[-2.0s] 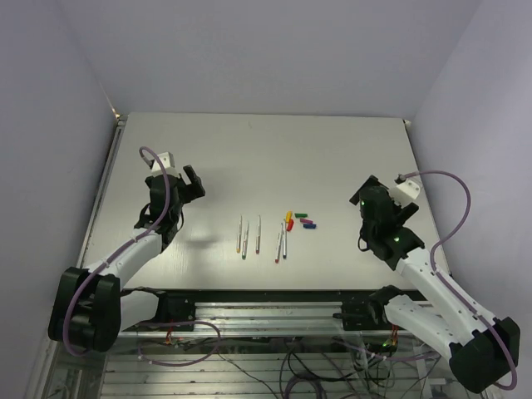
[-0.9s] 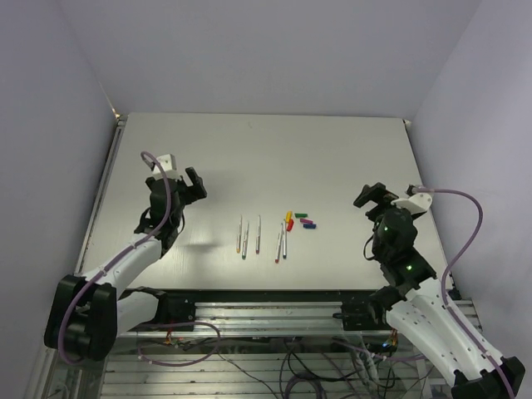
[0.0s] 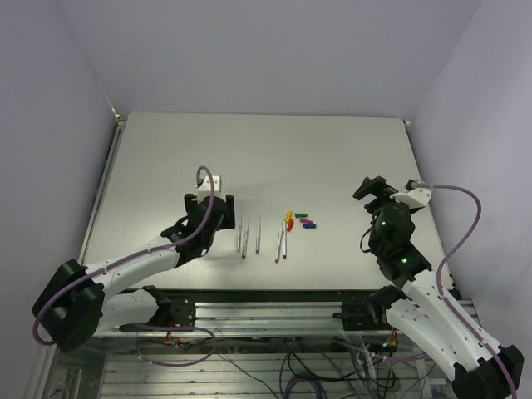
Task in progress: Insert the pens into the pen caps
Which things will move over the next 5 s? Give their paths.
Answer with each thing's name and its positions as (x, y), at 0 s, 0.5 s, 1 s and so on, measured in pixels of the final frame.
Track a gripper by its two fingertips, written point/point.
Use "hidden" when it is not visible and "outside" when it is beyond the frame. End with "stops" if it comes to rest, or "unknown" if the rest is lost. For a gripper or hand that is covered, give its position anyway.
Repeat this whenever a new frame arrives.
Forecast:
white pen with yellow end: (239, 234) (239, 234) (239, 234) (239, 234) (238, 234) (238, 234) (239, 234) (240, 234) (239, 234) (237, 233) (232, 225)
robot's left gripper: (204, 209)/(229, 210) (212, 216)/(236, 218) (217, 221)/(240, 224) (220, 227)/(241, 232) (222, 228)/(241, 233) (223, 233)/(239, 237) (230, 234)/(244, 239) (237, 235)/(243, 237) (241, 237)/(241, 237) (237, 235)/(237, 235) (232, 224)/(232, 224)
robot's right gripper: (367, 177)/(394, 193) (375, 188)/(386, 195) (377, 195)/(380, 197) (376, 195)/(381, 197) (376, 196)/(381, 198) (376, 196)/(380, 199) (375, 197)/(379, 199) (374, 197)/(379, 200) (373, 196)/(377, 198) (355, 199)/(360, 201) (312, 198)/(319, 198)

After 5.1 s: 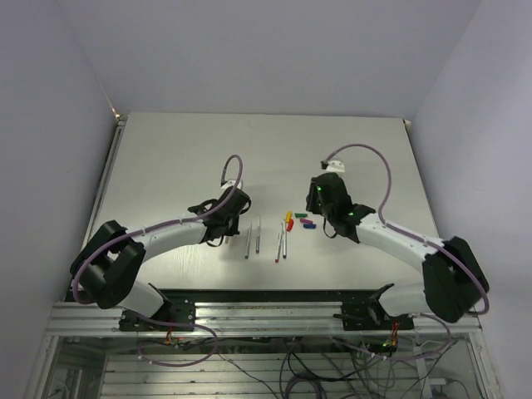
white pen with yellow end: (231, 224) (227, 223) (227, 223) (227, 224) (227, 224) (227, 224) (229, 219) (231, 213) (238, 206) (264, 190) (282, 185)
yellow pen cap: (288, 216) (288, 216) (288, 216) (288, 216) (288, 216) hidden hidden hidden hidden hidden (299, 152)
robot's left gripper: (231, 226)/(231, 226) (227, 224)/(227, 224) (228, 223)/(228, 223) (228, 225)/(228, 225) (228, 226)/(228, 226) (228, 226)/(228, 226) (227, 226)/(227, 226) (227, 226)/(227, 226) (239, 206)/(239, 206) (270, 188)/(270, 188) (283, 190)/(283, 190)
robot's right gripper: (307, 198)/(314, 198) (286, 206)/(292, 205) (282, 209)/(291, 209) (284, 212)/(293, 211) (284, 212)/(292, 212) (285, 214)/(292, 214) (285, 213)/(289, 213) (286, 211)/(289, 211) (296, 169)/(299, 169) (302, 162)/(305, 162) (299, 150)/(302, 149)

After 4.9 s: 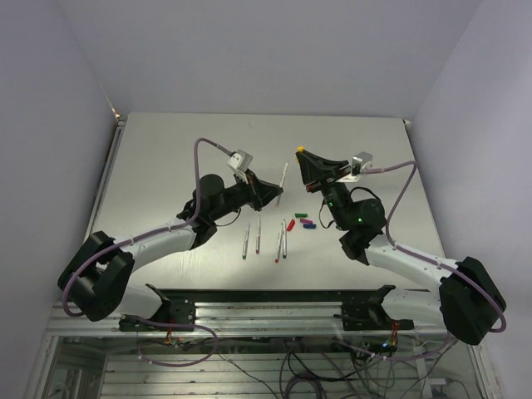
white pen with yellow end: (282, 185) (285, 185) (287, 185) (285, 186) (282, 187) (281, 191) (278, 193) (274, 189) (270, 182) (254, 177) (232, 180)
yellow pen cap: (299, 152) (297, 152) (295, 153) (292, 156) (284, 164) (277, 170) (275, 171) (271, 166) (267, 161) (252, 158) (231, 160)
robot's left gripper: (282, 190)/(282, 190) (286, 191)/(286, 191) (286, 191)/(286, 191) (286, 192)/(286, 192) (283, 191)/(283, 191) (282, 193)/(282, 193) (276, 194)/(276, 194) (276, 196)/(276, 196) (272, 184)/(272, 184) (254, 171)/(254, 171) (233, 187)/(233, 187)
robot's right gripper: (299, 151)/(302, 150) (296, 150)/(299, 148) (296, 150)/(298, 149) (293, 153)/(296, 152) (284, 161)/(286, 160) (275, 169)/(277, 167) (274, 171)/(275, 169) (272, 173)/(274, 171) (266, 160)/(281, 148) (294, 149)/(319, 147) (306, 163)/(332, 167)

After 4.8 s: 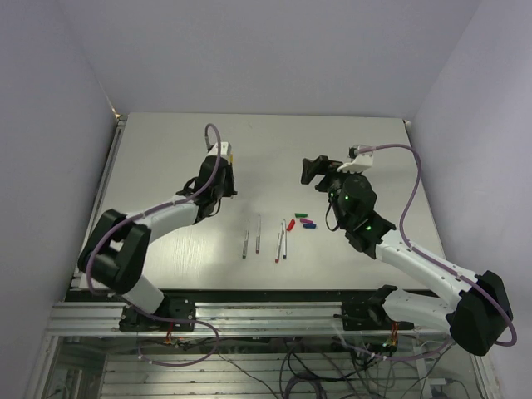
yellow pen cap: (231, 160) hidden hidden hidden (232, 171) stops
robot's left gripper: (233, 182)/(233, 182) (235, 186)/(235, 186) (231, 188)/(237, 188) (224, 180)/(238, 180) (233, 199)/(247, 200) (238, 226)/(252, 229) (238, 237)/(251, 240) (240, 238)/(249, 241) (242, 240)/(249, 242) (246, 242)/(246, 242) (249, 236)/(249, 236)
robot's right gripper: (305, 159)/(332, 163) (306, 168)/(332, 173) (306, 170)/(331, 175) (309, 170)/(337, 176) (321, 172)/(346, 180) (325, 179)/(350, 188) (326, 181)/(350, 190) (326, 181)/(349, 190) (328, 178)/(351, 189) (329, 178)/(351, 189) (323, 185)/(343, 193)

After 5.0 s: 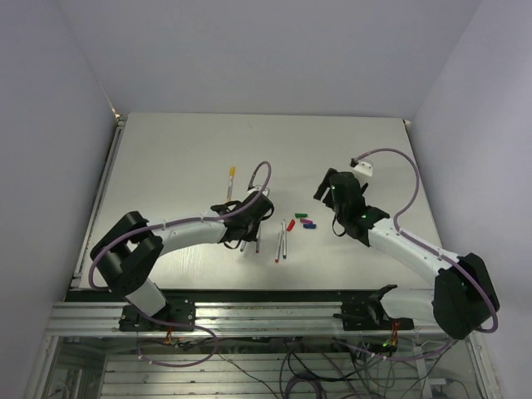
white pen with green end: (249, 233) (240, 229) (238, 225) stops
robot's left gripper: (250, 233)/(250, 233) (240, 227)/(240, 227) stops
robot's right gripper: (321, 186)/(340, 194) (311, 193)/(324, 195) (297, 206)/(323, 200) (302, 212)/(328, 204) (297, 218)/(322, 209) (298, 223)/(323, 214) (296, 216)/(320, 208) (303, 207)/(317, 204) (303, 211)/(311, 209) (301, 212)/(308, 211) (301, 209)/(304, 208)

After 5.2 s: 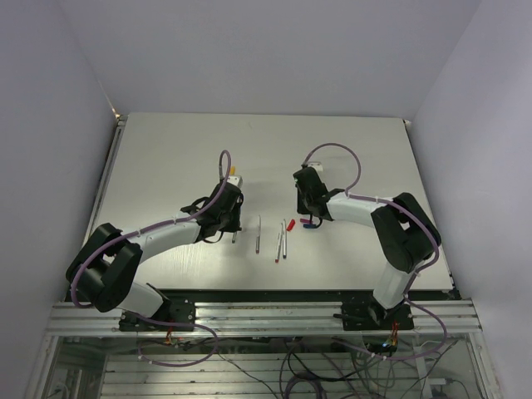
white pen with green end: (238, 224) (243, 212) (270, 196) (287, 188) (293, 185) (293, 185) (293, 185) (292, 187) (291, 189) (287, 191) (283, 190)
green pen cap: hidden hidden (308, 165) (307, 158) (303, 154) (301, 155) (301, 156) (298, 160) (293, 168) (289, 170) (284, 169)
robot's left gripper: (238, 223)/(238, 223) (242, 215)/(242, 215) (270, 198)/(270, 198) (293, 188)/(293, 188) (294, 189)/(294, 189) (295, 189)/(295, 189) (295, 189)/(295, 189) (294, 189)/(294, 189) (292, 190)/(292, 190) (288, 190)/(288, 190) (284, 188)/(284, 188)
robot's right gripper: (302, 208)/(304, 208) (304, 196)/(306, 196) (309, 162)/(310, 162) (310, 153)/(311, 153) (304, 151)/(305, 151) (303, 152)/(304, 151) (302, 153)/(303, 153) (300, 157)/(301, 157) (292, 167)/(293, 166) (289, 170)/(290, 169) (284, 167)/(285, 167)

